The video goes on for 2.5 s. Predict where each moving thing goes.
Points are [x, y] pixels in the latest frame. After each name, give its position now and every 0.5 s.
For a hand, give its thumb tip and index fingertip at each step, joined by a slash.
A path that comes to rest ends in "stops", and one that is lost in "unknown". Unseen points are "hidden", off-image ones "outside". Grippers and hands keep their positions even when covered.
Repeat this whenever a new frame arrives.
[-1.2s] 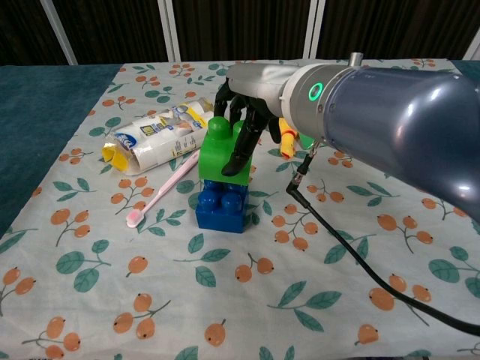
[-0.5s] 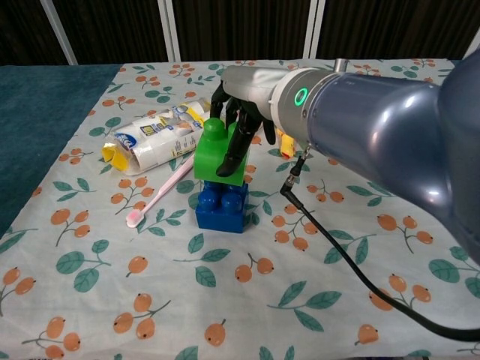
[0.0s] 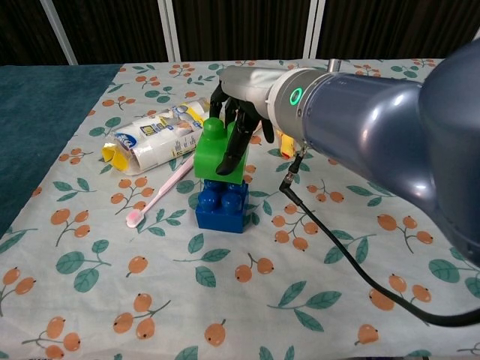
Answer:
green toy block: [221, 151] [226, 163] [224, 171] stops
five-fingered robot hand: [221, 171]/[214, 123] [226, 182]/[218, 136] [225, 191]/[216, 145] [226, 195]/[214, 148] [232, 191]/[211, 123] [283, 169]/[252, 82]

